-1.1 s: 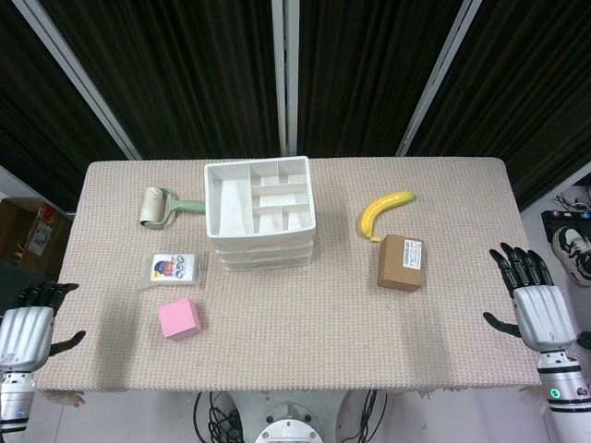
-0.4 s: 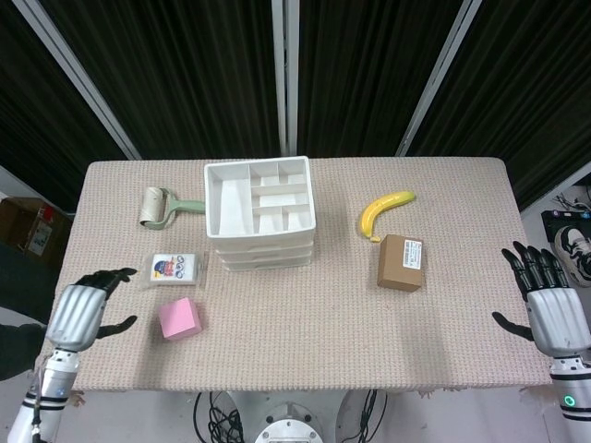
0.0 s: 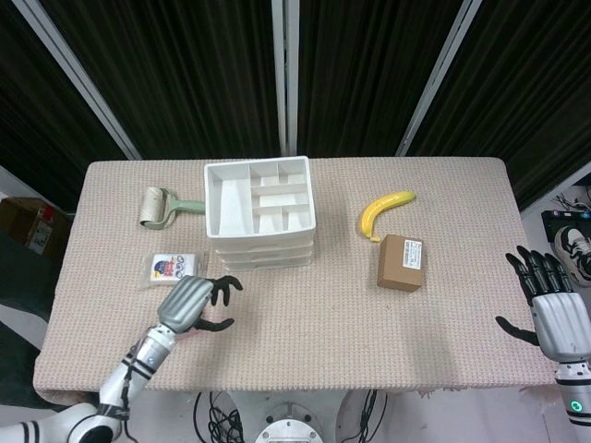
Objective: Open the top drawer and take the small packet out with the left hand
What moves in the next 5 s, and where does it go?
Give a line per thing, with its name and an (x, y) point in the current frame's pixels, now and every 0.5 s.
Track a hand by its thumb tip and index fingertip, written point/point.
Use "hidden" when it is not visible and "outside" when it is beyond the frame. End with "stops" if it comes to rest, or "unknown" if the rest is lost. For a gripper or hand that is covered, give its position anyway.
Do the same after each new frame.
clear plastic top drawer: (263, 243) (263, 243) (263, 243) (265, 241) (265, 243) (264, 251) (264, 254) (264, 254) (263, 257) (263, 268) (265, 271)
small green and black packet: hidden hidden hidden hidden hidden (270, 244) (270, 242) (271, 242) (271, 246) (271, 260) (273, 266)
left robot hand: (233, 321)/(241, 288) (288, 300)/(284, 253) (286, 290)/(273, 247) (287, 279)/(280, 246) (280, 279)/(281, 251) (277, 294)/(280, 265) (269, 316)/(271, 277) (249, 302)/(253, 258) (242, 297)/(248, 264) (242, 319)/(251, 289) (233, 329)/(245, 285)
right robot hand: (497, 318)/(507, 255) (499, 321)/(510, 257) (496, 323)/(506, 259) (495, 324)/(506, 260) (493, 325)/(503, 261) (492, 326)/(502, 262) (493, 325)/(504, 261) (499, 323)/(511, 259) (503, 324)/(516, 259) stops

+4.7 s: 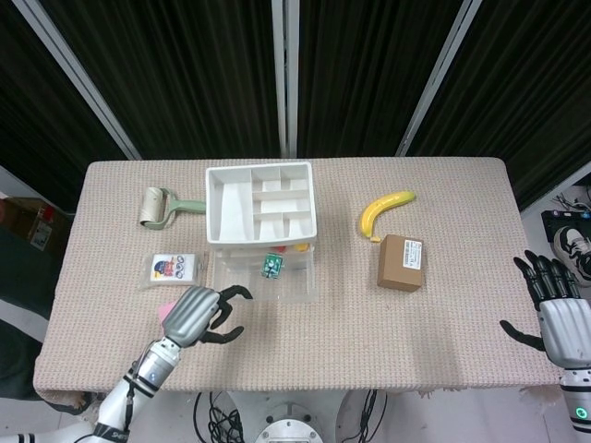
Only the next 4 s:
small green and black packet: (272, 266) (273, 267) (273, 267) (273, 267) (272, 265) (287, 265) (331, 322) (354, 342) (371, 347)
left robot hand: (242, 329)/(251, 297) (228, 329)/(242, 280) (254, 285)/(274, 255) (267, 279)/(289, 252) (268, 275)/(285, 253) (288, 280)/(304, 266) (333, 332)/(345, 327) (336, 320)/(362, 310) (187, 259)/(193, 223)
right robot hand: (501, 322)/(514, 258) (507, 321)/(523, 258) (510, 324)/(525, 259) (513, 328)/(530, 264) (513, 330)/(531, 266) stops

